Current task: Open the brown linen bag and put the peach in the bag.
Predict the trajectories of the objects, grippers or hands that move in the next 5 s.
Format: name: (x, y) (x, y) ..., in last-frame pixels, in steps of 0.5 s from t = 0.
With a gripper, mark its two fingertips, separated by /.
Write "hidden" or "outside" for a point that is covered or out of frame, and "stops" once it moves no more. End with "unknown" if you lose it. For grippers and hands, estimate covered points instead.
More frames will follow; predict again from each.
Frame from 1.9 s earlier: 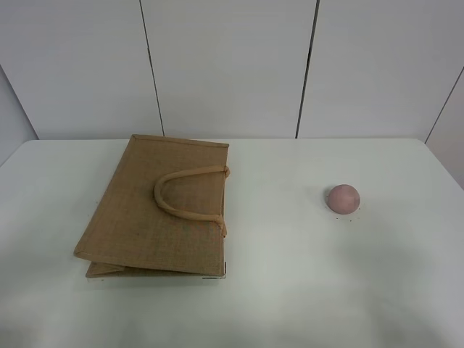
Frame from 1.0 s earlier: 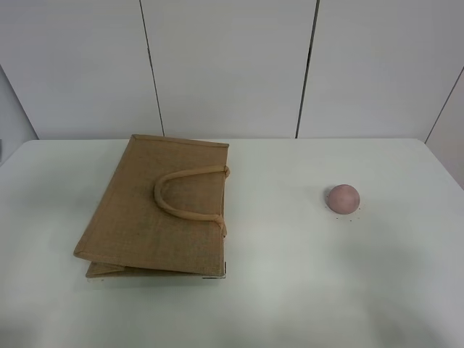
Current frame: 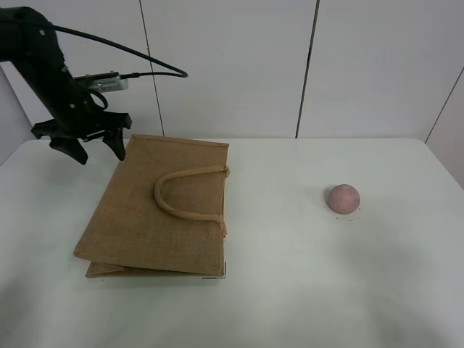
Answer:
brown linen bag: (162, 210) (162, 210) (162, 210) (162, 211) (162, 211) (162, 207) (162, 203) (162, 198) (161, 192) stops
left gripper: (84, 165)/(123, 160) (134, 174)/(168, 173) (140, 191)/(171, 191) (148, 198)/(167, 198) (152, 194)/(162, 193) (142, 152)/(152, 152) (133, 110)/(141, 111) (125, 88)/(133, 88) (117, 73)/(126, 74) (114, 68)/(123, 68) (114, 67)/(123, 67)

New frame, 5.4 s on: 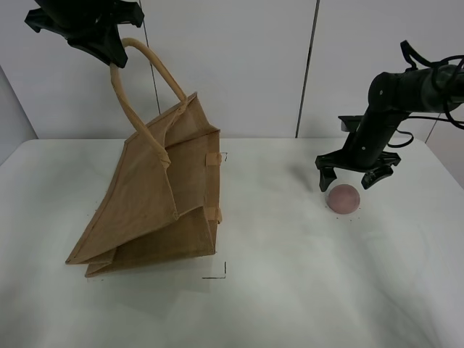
pink peach: (344, 199) (344, 199) (344, 197) (323, 134) (279, 133) (230, 151) (182, 169) (166, 180) (163, 189) stops
left gripper: (114, 67)/(123, 67) (114, 67)/(123, 67) (114, 67)/(123, 67) (111, 62)/(120, 63) (108, 58)/(118, 59) (106, 54)/(116, 55) (104, 51)/(114, 52) stops
right gripper: (323, 191)/(365, 189) (321, 202)/(363, 201) (334, 199)/(350, 195) (317, 136)/(325, 131) (269, 136)/(277, 131) (217, 156)/(224, 151) (165, 176)/(171, 171) (156, 183)/(166, 173) (185, 180)/(210, 165) (242, 164)/(281, 151) (317, 150)/(361, 145)

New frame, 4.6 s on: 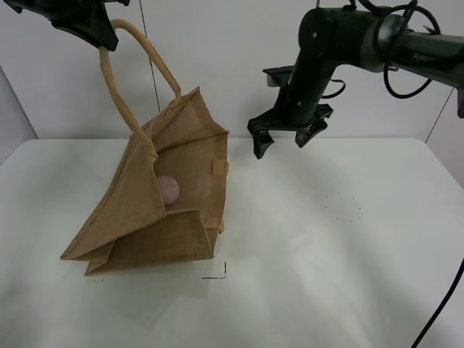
brown linen bag: (160, 191) (160, 191) (160, 191) (160, 191) (160, 191) (160, 191) (162, 205) (162, 212) stops
left gripper: (104, 50)/(114, 51) (104, 50)/(114, 51) (104, 50)/(114, 51) (104, 50)/(114, 51) (104, 50)/(114, 52) (104, 51)/(114, 52) (131, 106)/(140, 107) (150, 164)/(159, 164) (140, 172)/(166, 172) (104, 155)/(133, 154) (70, 152)/(104, 149)
right gripper: (259, 159)/(299, 147) (337, 147)/(382, 145) (362, 165)/(413, 164) (410, 228)/(461, 227) (446, 291)/(463, 294) outside outside outside outside outside outside

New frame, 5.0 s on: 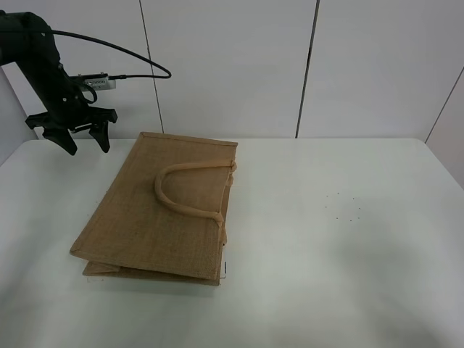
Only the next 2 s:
left gripper: (73, 155)/(107, 152) (34, 116)/(75, 113) outside outside outside

